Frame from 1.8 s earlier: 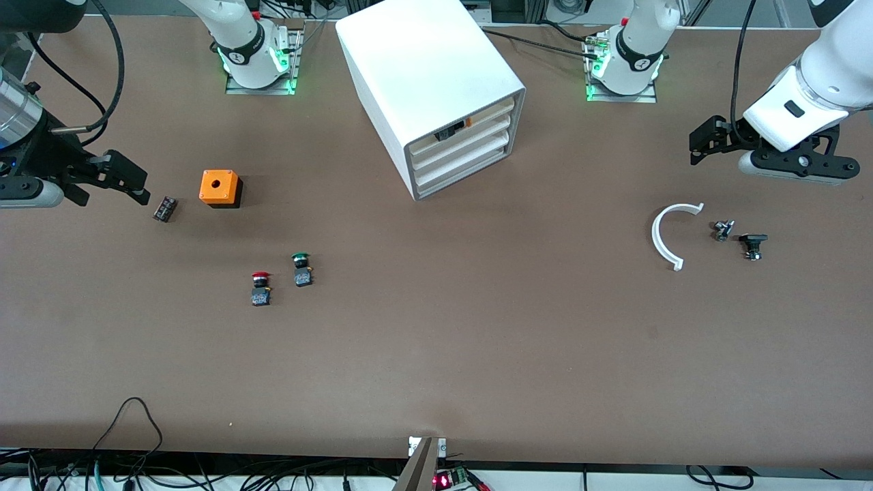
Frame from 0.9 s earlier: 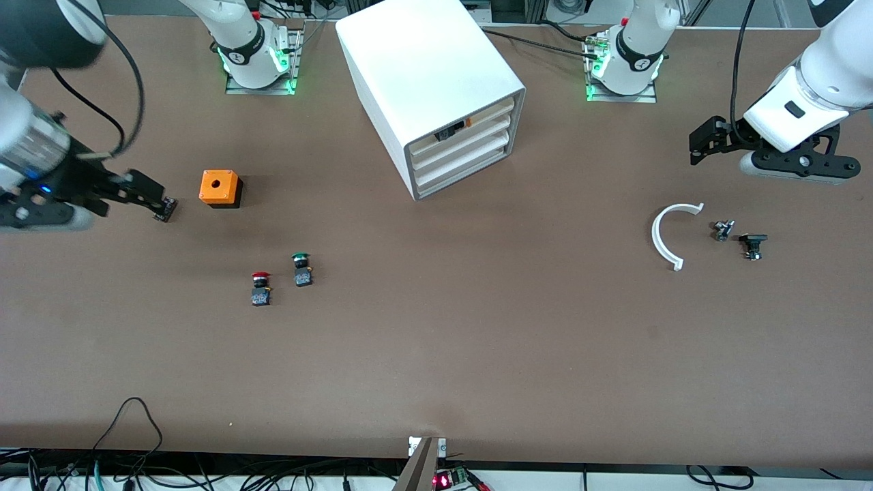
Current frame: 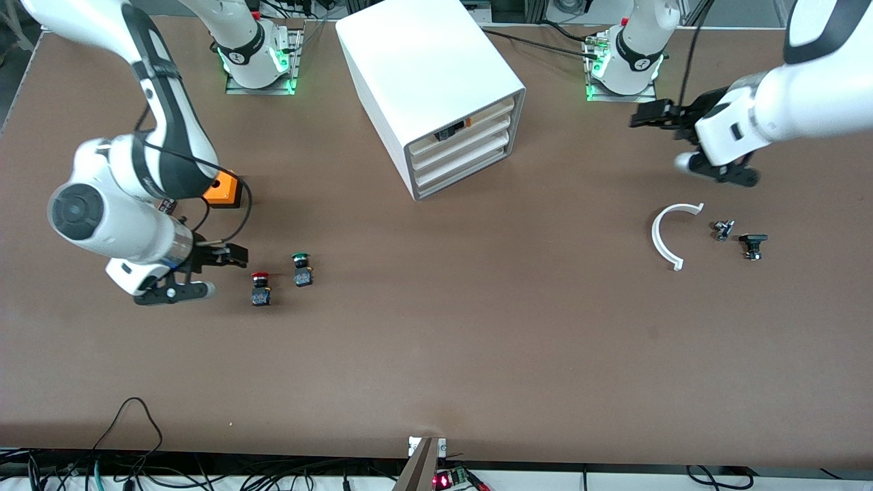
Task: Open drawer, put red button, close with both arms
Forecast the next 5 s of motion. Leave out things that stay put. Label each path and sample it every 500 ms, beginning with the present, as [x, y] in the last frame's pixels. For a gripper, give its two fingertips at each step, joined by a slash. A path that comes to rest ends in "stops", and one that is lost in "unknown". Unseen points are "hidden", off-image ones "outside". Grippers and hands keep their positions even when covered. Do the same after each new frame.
red push button: [261, 288] [261, 288] [261, 288] [261, 288] [261, 288] [256, 285] [251, 279] [275, 269] [333, 248] [384, 230] [428, 213]
white drawer: [442, 115] [442, 115] [442, 115] [442, 115] [442, 115] [442, 115] [442, 115] [448, 123] [470, 153] [480, 168] [480, 168]
robot's left gripper: [632, 122]/[673, 134] [557, 139]/[580, 160] [504, 144]/[514, 165] [502, 134]/[508, 152] [487, 131]/[489, 144] [479, 130]/[481, 138] [477, 132]/[478, 136] [485, 141]/[486, 144] [516, 187]/[516, 190] [522, 195]/[524, 204] [545, 198]/[551, 215]
robot's right gripper: [199, 269]/[240, 264] [224, 290]/[262, 284] [245, 296]/[280, 290] [256, 296]/[273, 293] [255, 300]/[270, 297] [250, 293]/[266, 292] [243, 285]/[261, 287] [264, 274]/[282, 281] [313, 257]/[330, 267] [381, 225]/[395, 239] [442, 195]/[454, 210]

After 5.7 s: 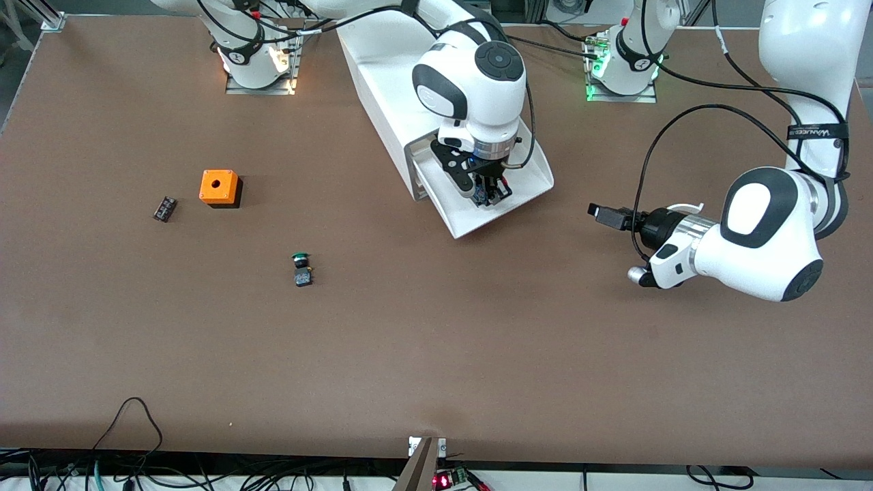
red push button: [492, 190] [494, 192] [492, 194] [492, 194] [492, 194] [492, 194] [486, 188] [473, 168] [462, 151] hidden hidden
white drawer: [480, 168] [480, 168] [480, 168] [480, 168] [480, 168] [480, 168] [474, 163] [461, 142] [449, 124] [444, 118] [442, 115]
robot's left gripper: [590, 207]/[618, 211] [584, 215]/[626, 211] [600, 229]/[644, 221] [580, 256]/[621, 244] [522, 256]/[560, 243] [502, 240]/[537, 226] [487, 220]/[521, 206] [468, 202]/[502, 188] [453, 183]/[487, 170] [447, 172]/[481, 160] [442, 163]/[477, 151]
robot's right gripper: [478, 190]/[488, 203] [483, 192]/[493, 206] [475, 190]/[495, 221] [425, 210]/[454, 240] [331, 243]/[366, 270] [254, 254]/[293, 267] [183, 256]/[226, 257] [129, 225]/[178, 225] [92, 199]/[146, 198] [73, 204]/[131, 203] [76, 210]/[133, 210]

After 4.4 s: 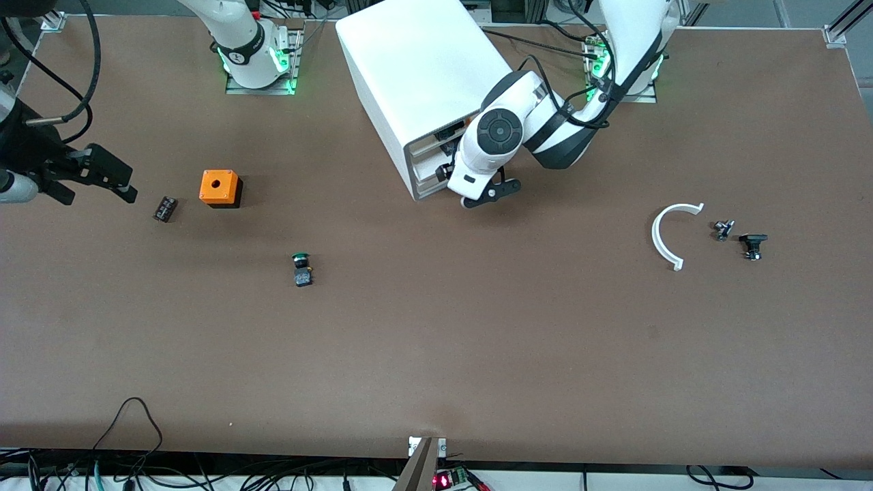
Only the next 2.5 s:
robot's left gripper: [448, 174]/[482, 162] [444, 166]/[478, 154] [446, 167]/[481, 154] [504, 194]/[547, 189] [606, 192]/[658, 203] [684, 187]/[740, 200]

